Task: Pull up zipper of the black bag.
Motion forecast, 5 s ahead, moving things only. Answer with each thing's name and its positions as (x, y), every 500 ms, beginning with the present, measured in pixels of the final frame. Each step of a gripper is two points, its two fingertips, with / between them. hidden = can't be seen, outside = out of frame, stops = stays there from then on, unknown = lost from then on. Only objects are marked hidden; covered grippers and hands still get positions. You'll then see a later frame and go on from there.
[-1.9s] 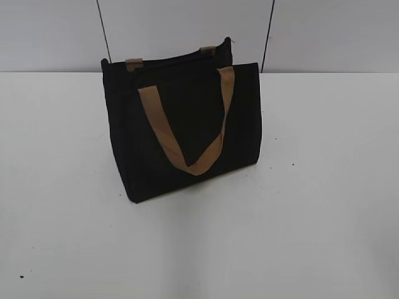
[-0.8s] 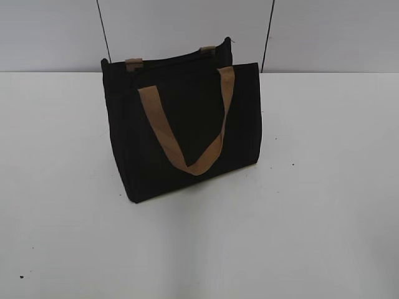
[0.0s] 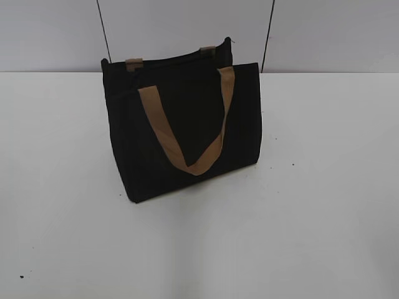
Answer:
robot's left gripper: outside outside outside/(0, 71) (41, 111)/(61, 114) (82, 141)/(99, 147) (101, 146)/(116, 153) (118, 142)/(132, 150) (117, 136)/(129, 141) (118, 140)/(121, 141) (117, 132)/(122, 134) (114, 134)/(116, 134)

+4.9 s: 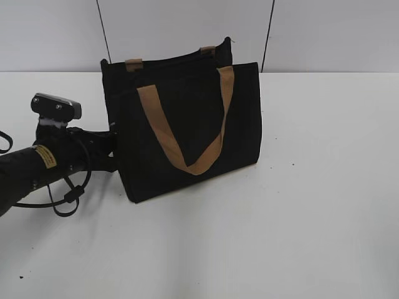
robot's left gripper: (116, 137)/(118, 137) (96, 104)/(97, 104) (58, 65)/(60, 65) (39, 47)/(41, 48) (62, 40)/(64, 41) (69, 31)/(71, 31) (69, 30)/(71, 30) (71, 29)/(73, 29) (72, 27)/(74, 27) (71, 23)/(73, 23) (72, 18)/(74, 18)
robot's right gripper: outside outside outside outside outside outside outside (351, 88)/(372, 68) (277, 21)/(295, 7) (160, 40)/(178, 23) (112, 69)/(130, 51)

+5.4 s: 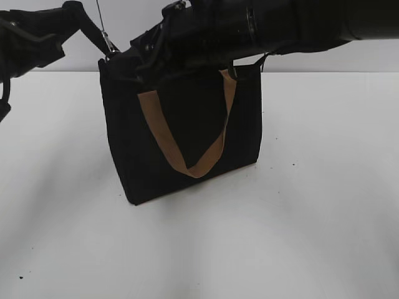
robot's left gripper: (72, 16)/(74, 16) (72, 13)/(74, 13) (72, 11)/(74, 11) (72, 11)/(74, 11) (72, 14)/(74, 14) (72, 20)/(74, 20) (68, 26)/(69, 26) (56, 27)/(58, 27) (53, 33)/(55, 33) (54, 35)/(56, 35) (57, 42)/(59, 42)
robot's right gripper: (113, 68)/(132, 50) (110, 71)/(128, 53) (113, 67)/(125, 56) (115, 64)/(121, 59) (119, 61)/(119, 61) (139, 60)/(139, 60) (157, 60)/(157, 60) (175, 64)/(175, 64) (183, 63)/(183, 63) (186, 45)/(186, 45) (200, 46)/(200, 46)

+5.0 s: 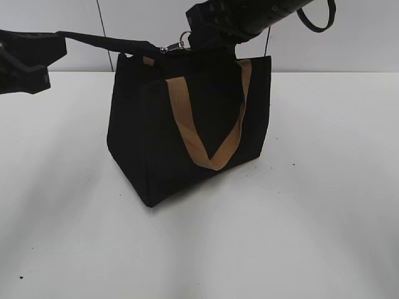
black bag with brown handles: (186, 117) (186, 116) (186, 115) (190, 113) (193, 111) (193, 109) (194, 108) (193, 112) (191, 118) stops
robot's left gripper: (57, 42)/(59, 42) (41, 18)/(43, 19) (68, 6)/(70, 6) (77, 14)/(78, 14) (63, 19)/(65, 19) (57, 21)/(59, 21) (56, 23)/(58, 23) (58, 25)/(60, 25) (79, 36)/(80, 36) (74, 48)/(87, 51) (72, 106)/(91, 106)
robot's right gripper: (200, 46)/(200, 46) (199, 48)/(199, 48) (199, 42)/(199, 42) (213, 45)/(213, 45) (232, 44)/(232, 44) (236, 38)/(236, 38) (268, 34)/(268, 34) (254, 33)/(256, 33) (228, 38)/(246, 34) (258, 61)/(278, 55) (303, 64)/(326, 56)

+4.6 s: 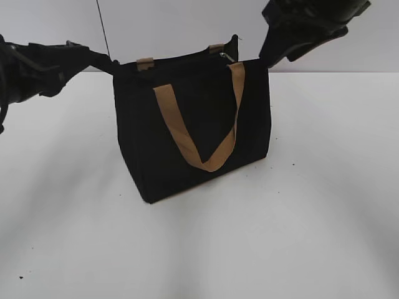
robot's left gripper: (72, 53)/(89, 55) (71, 112)/(90, 112) (65, 135)/(84, 140) (9, 110)/(31, 107) outside outside/(9, 106) outside/(15, 107) (4, 113)/(23, 108) outside/(5, 105) outside outside
robot's right gripper: (265, 64)/(286, 58) (305, 63)/(327, 54) (310, 56)/(333, 48) (348, 48)/(375, 41) outside outside outside stops

